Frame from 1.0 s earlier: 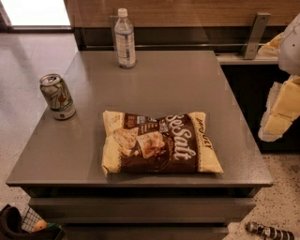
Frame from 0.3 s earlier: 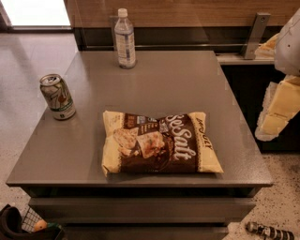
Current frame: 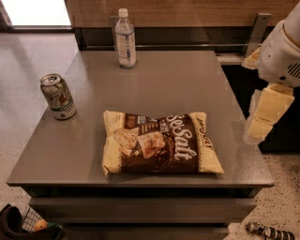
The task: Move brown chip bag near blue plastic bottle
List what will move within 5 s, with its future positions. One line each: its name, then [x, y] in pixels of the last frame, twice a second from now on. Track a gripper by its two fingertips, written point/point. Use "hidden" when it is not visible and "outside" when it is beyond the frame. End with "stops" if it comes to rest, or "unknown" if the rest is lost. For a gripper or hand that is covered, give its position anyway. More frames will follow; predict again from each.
brown chip bag: [160, 143] [160, 143] [160, 143] [160, 143] [160, 144] [160, 144] [161, 141] [162, 138] [164, 134] [178, 101] [187, 82]
robot gripper with yellow fingers: [251, 141]/[243, 64] [219, 154]/[213, 90] [189, 156]/[186, 97] [167, 168]/[165, 107] [158, 180]/[160, 123] [157, 174]/[162, 129] [157, 167]/[163, 130] [158, 160]/[164, 128] [159, 154]/[165, 127] [173, 120]/[178, 95] [181, 101]/[186, 77]

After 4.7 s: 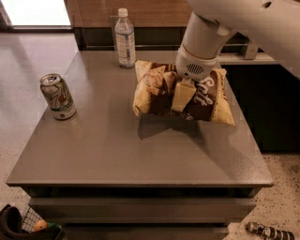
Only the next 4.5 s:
brown chip bag: [182, 92] [189, 77] [198, 62] [199, 49] [193, 43] [185, 41] [182, 42] [182, 50] [182, 57] [181, 62]
robot gripper with yellow fingers: [176, 112]/[181, 87] [183, 95]/[188, 72] [191, 78]/[196, 57] [192, 64]/[197, 45] [186, 58]/[192, 39] [180, 56]/[185, 38] [177, 57]/[182, 40] [175, 60]/[181, 40] [174, 63]/[181, 41] [173, 65]/[180, 41]

